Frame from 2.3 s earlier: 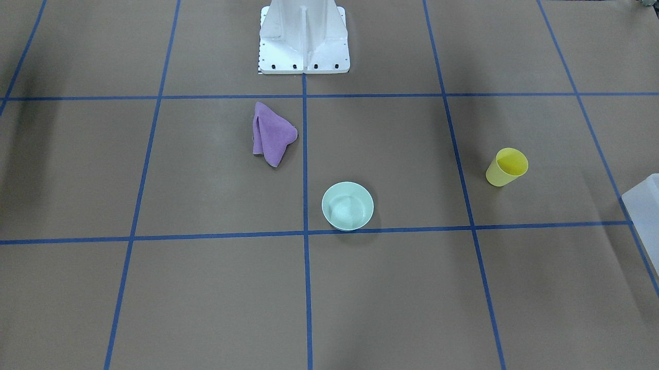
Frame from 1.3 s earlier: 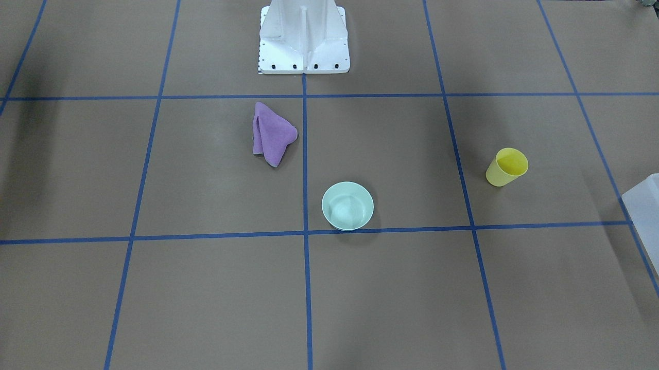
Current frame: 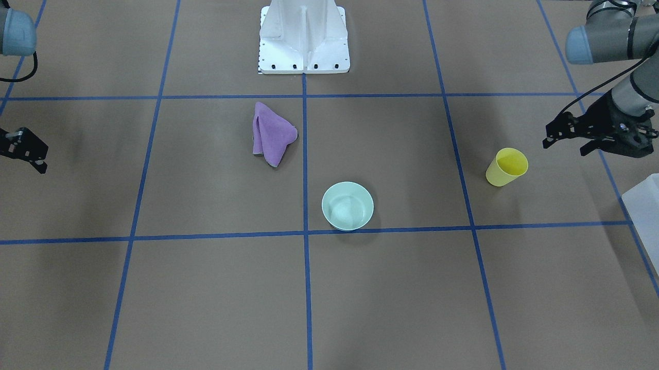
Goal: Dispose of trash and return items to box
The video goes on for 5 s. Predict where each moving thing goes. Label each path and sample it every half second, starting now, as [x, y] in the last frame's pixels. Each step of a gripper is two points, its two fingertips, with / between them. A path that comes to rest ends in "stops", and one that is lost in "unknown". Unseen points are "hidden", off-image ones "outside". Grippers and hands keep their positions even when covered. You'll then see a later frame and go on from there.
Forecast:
yellow cup: [507, 166] [507, 166] [507, 166] [541, 172] [589, 180] [636, 188] hidden hidden hidden hidden hidden
robot's left gripper: [578, 154]/[543, 146] [556, 163]/[522, 156] [542, 168]/[514, 162] [521, 169]/[519, 169] [541, 165]/[541, 165] [648, 176]/[647, 176] outside outside outside outside outside
robot's right gripper: [43, 171]/outside [46, 171]/outside [47, 171]/outside [49, 171]/outside [49, 172]/outside [50, 172]/[0, 176] [52, 172]/[3, 176] [55, 173]/[6, 177] stops

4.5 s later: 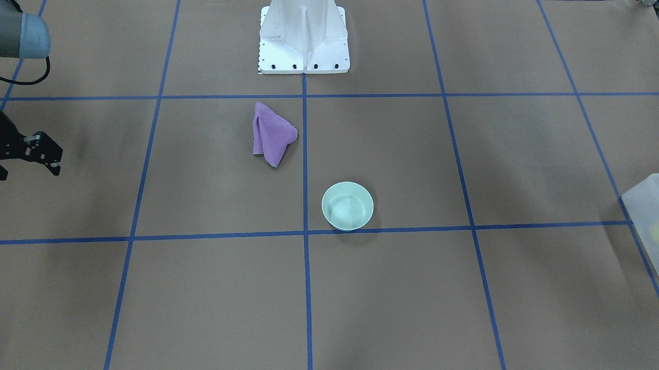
mint green bowl: [347, 206] [347, 206] [347, 206] [347, 206] [347, 206] [347, 206] [375, 212] [422, 221] [454, 228] hidden hidden
robot's left gripper: outside outside [610, 224]/[572, 218] [474, 203]/[439, 197] [405, 193]/[371, 188] [382, 208]/[356, 205] [366, 215]/[365, 215] [395, 222]/[394, 222] [530, 235]/[529, 235] outside outside

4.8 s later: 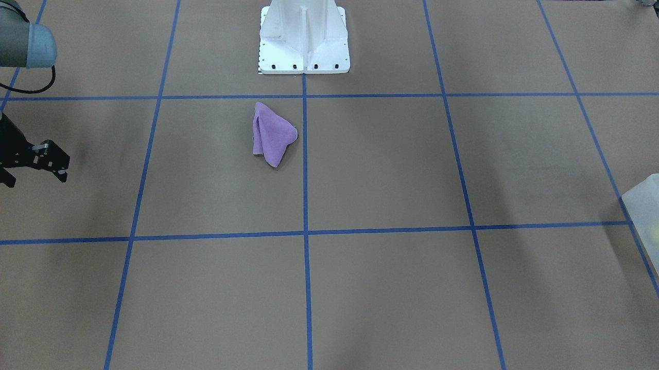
robot's right gripper: [63, 180]/[15, 184] [63, 180]/[15, 185] [64, 180]/[15, 185] [64, 180]/[16, 185] [69, 180]/[21, 185] [127, 167]/[84, 170] [185, 133]/[146, 134] [231, 105]/[193, 104] [267, 109]/[233, 105] [262, 118]/[248, 115] [258, 125]/[257, 125]

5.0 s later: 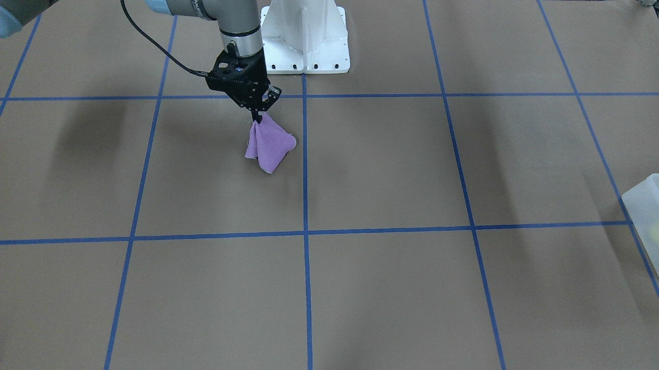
purple cloth: [270, 143] [187, 158] [105, 172] [23, 187] hidden hidden hidden hidden hidden hidden hidden
robot's right gripper: [258, 124]/[257, 124] [237, 134]/[236, 134] [151, 155]/[150, 155] outside outside outside outside outside outside outside outside

